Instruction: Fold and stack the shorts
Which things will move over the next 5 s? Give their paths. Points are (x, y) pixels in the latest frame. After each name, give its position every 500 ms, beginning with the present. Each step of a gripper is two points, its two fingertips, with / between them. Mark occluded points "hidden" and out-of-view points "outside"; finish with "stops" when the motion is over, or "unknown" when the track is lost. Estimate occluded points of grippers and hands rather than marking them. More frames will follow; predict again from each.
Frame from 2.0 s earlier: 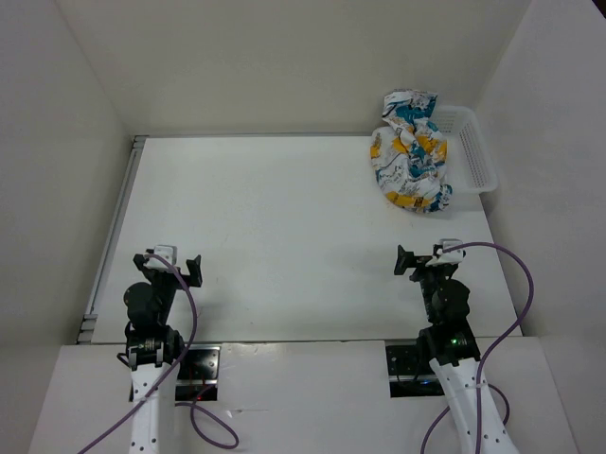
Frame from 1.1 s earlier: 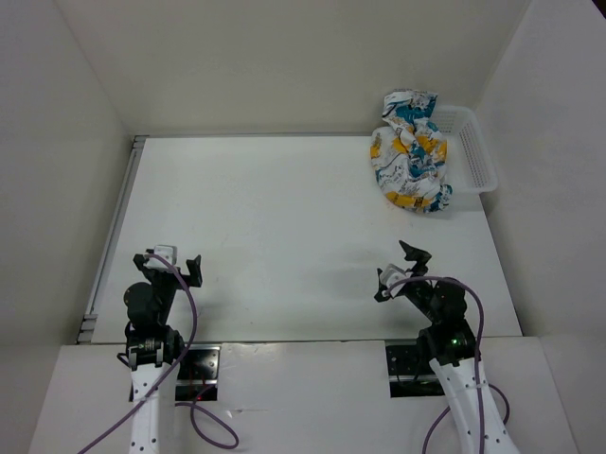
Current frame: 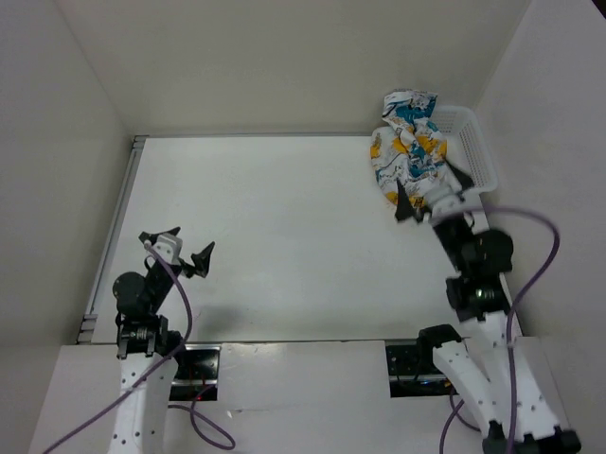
patterned white, teal and yellow shorts: (411, 155) (411, 155) (411, 155) (411, 155) (414, 146) (372, 164) (309, 197) (294, 217) (285, 227) (284, 220) (288, 190)
robot's left gripper: (180, 227)/(212, 240) (191, 185)/(219, 188) (210, 203)/(237, 209) (211, 204)/(237, 209) (211, 200)/(238, 205) (207, 174)/(235, 180) (157, 169)/(191, 171) (204, 254)/(231, 263) (213, 271)/(231, 279) (223, 271)/(223, 271) (211, 184)/(211, 184)
robot's right gripper: (398, 176)/(438, 153) (405, 152)/(440, 154) (420, 169)/(444, 178) (427, 179)/(430, 181) (430, 153)/(430, 153) (417, 72)/(417, 72) (304, 104)/(334, 96) (333, 185)/(359, 177) (309, 197)/(332, 187) (311, 204)/(327, 201) (328, 168)/(328, 168)

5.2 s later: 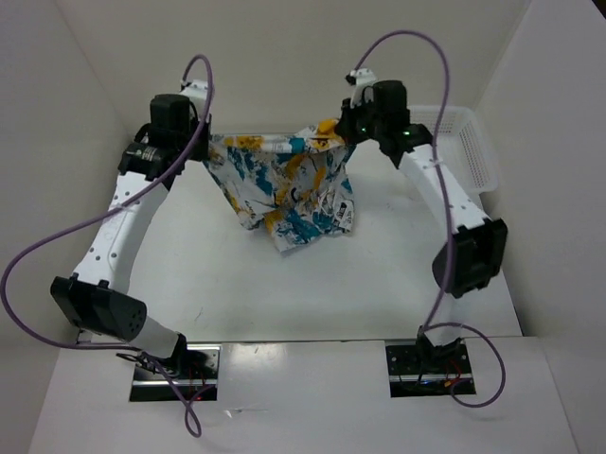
patterned white, teal and yellow shorts: (289, 181) (279, 143) (276, 177) (284, 190) (287, 196) (287, 196) (287, 196) (282, 198) (276, 200) stops
robot's left gripper: (202, 142)/(202, 142) (149, 86)/(149, 86) (173, 84)/(173, 84) (207, 99)/(224, 101) (202, 142)/(230, 148) (214, 229)/(239, 234) (237, 231)/(241, 232) (198, 146)/(199, 146) (269, 166)/(293, 178) (184, 171)/(209, 174) (207, 227)/(229, 225)
robot's right gripper: (337, 130)/(337, 130) (371, 116)/(371, 116) (343, 123)/(343, 123) (338, 129)/(360, 131) (358, 175)/(381, 169) (346, 209)/(370, 205) (350, 210)/(355, 210) (349, 215)/(349, 215) (341, 218)/(341, 218) (342, 207)/(342, 207) (342, 208)/(342, 208)

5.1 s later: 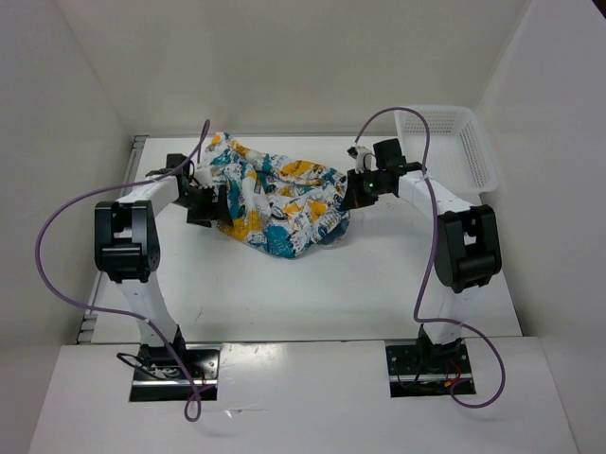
patterned white, teal and yellow shorts: (276, 198) (276, 197) (280, 199) (280, 200) (279, 199) (278, 198) (277, 194) (267, 153) (267, 176) (278, 242) (282, 244)
robot's left gripper: (212, 226)/(232, 224) (234, 233)/(234, 233) (229, 180)/(234, 179) (280, 204)/(297, 206) (223, 198)/(234, 198) (227, 220)/(244, 217) (252, 231)/(252, 231) (190, 119)/(190, 119) (205, 231)/(205, 231) (179, 274)/(201, 272) (189, 263)/(212, 265)
robot's right gripper: (342, 208)/(342, 208) (344, 208)/(344, 208) (346, 221)/(346, 221) (342, 210)/(342, 210) (343, 211)/(343, 211) (344, 210)/(344, 210) (345, 211)/(345, 211) (338, 116)/(338, 116) (350, 220)/(350, 220) (366, 246)/(366, 246) (376, 259)/(380, 251)

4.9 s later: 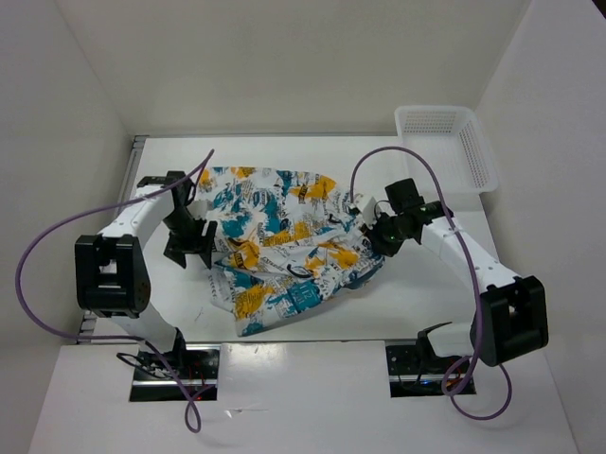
patterned white, teal and yellow shorts: (282, 245) (283, 238) (283, 230) (282, 226) (279, 225) (279, 225) (278, 225) (273, 225) stops
robot's left gripper: (186, 267)/(210, 267) (205, 270)/(220, 273) (221, 231)/(221, 231) (194, 189)/(222, 193) (200, 255)/(224, 253) (211, 277)/(223, 275) (209, 278)/(209, 278) (186, 282)/(186, 282) stops
robot's right gripper: (375, 252)/(375, 251) (383, 264)/(393, 243) (340, 233)/(341, 232) (313, 214)/(313, 214) (318, 207)/(318, 207) (318, 204)/(318, 204) (316, 187)/(316, 187) (302, 181)/(313, 173) (348, 252)/(352, 220) (353, 296)/(343, 266) (339, 285)/(336, 272)

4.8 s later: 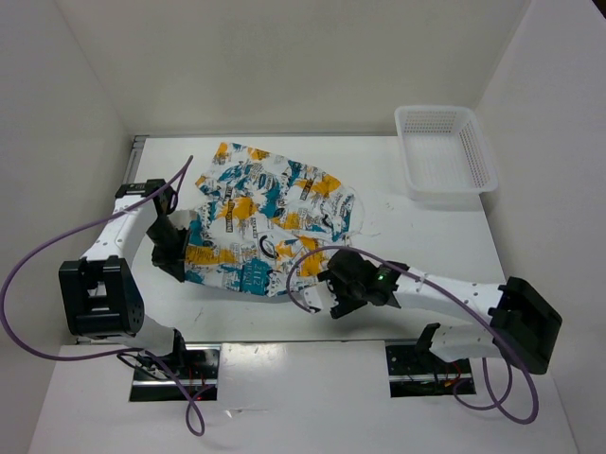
patterned white, teal and yellow shorts: (269, 225) (268, 220) (261, 232) (256, 233) (264, 223) (276, 226) (280, 229) (280, 227) (278, 222) (277, 218) (276, 216)
robot's left gripper: (183, 280)/(183, 280) (181, 278)/(181, 278) (173, 271)/(173, 271) (169, 171)/(169, 171) (227, 145)/(227, 145) (239, 150)/(244, 151) (216, 151)/(240, 153) (209, 175)/(232, 174) (219, 195)/(222, 194) (215, 226)/(217, 226) (198, 235)/(206, 234)
robot's right gripper: (346, 297)/(338, 275) (342, 277)/(341, 274) (323, 280)/(323, 280) (319, 271)/(319, 271) (336, 251)/(336, 251) (340, 253)/(342, 249) (345, 238)/(360, 220) (338, 260)/(357, 250) (341, 239)/(344, 238) (326, 182)/(343, 175) (342, 206)/(361, 201)

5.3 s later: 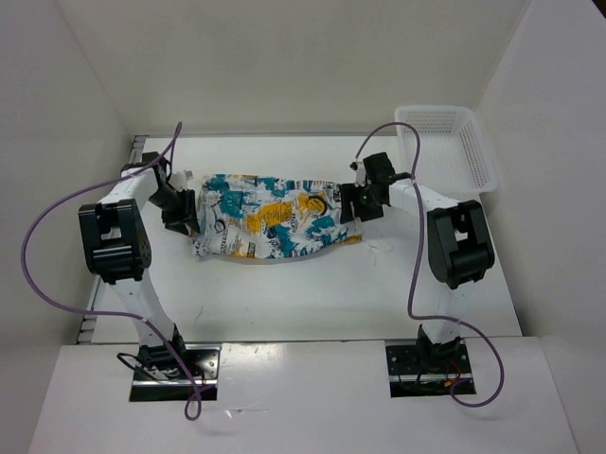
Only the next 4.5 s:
patterned white, teal and yellow shorts: (275, 216) (272, 216) (271, 215) (273, 215) (286, 216) (302, 216) (312, 215) (309, 218) (299, 227) (299, 223)
robot's left gripper: (189, 233)/(200, 231) (221, 213)/(235, 214) (202, 236)/(218, 239) (231, 187)/(250, 192) (284, 212)/(300, 219) (332, 204)/(347, 215) (258, 198)/(279, 205) (260, 217)/(268, 219) (272, 217)/(276, 218) (270, 217)/(275, 217)
robot's right gripper: (341, 222)/(361, 220) (341, 229)/(352, 229) (345, 229)/(345, 229) (348, 222)/(348, 222) (355, 213)/(355, 213) (377, 171)/(377, 171) (377, 165)/(377, 165) (347, 168)/(347, 168) (279, 203)/(279, 203) (265, 236)/(270, 205)

